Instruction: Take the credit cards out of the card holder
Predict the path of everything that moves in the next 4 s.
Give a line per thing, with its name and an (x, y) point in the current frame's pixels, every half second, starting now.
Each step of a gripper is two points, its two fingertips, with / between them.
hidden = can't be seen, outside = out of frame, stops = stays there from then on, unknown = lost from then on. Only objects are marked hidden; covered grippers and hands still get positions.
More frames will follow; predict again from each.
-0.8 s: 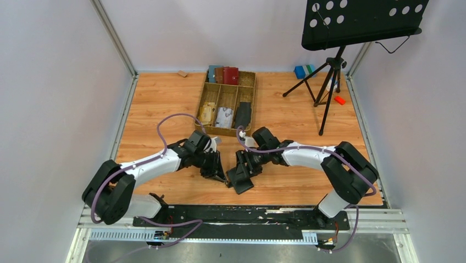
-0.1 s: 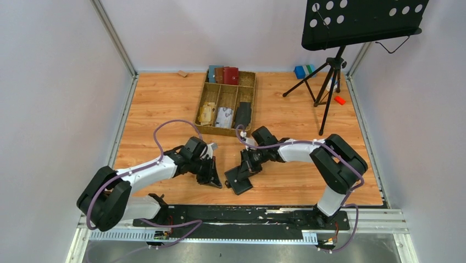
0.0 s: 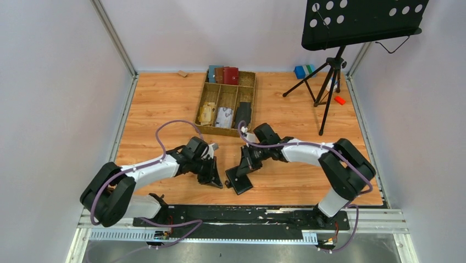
robot's left gripper: (222, 187)/(222, 187) (224, 170)/(224, 170) (185, 135)/(206, 138) (155, 142)/(175, 140) (154, 137)/(172, 133) (159, 127)/(176, 126) (159, 134)/(178, 134) (159, 130)/(179, 130) unknown
robot's right gripper: (237, 174)/(237, 174) (261, 136)/(262, 136) (286, 123)/(294, 123) (307, 136)/(321, 137) (306, 132)/(321, 133) (303, 129)/(323, 129) stops

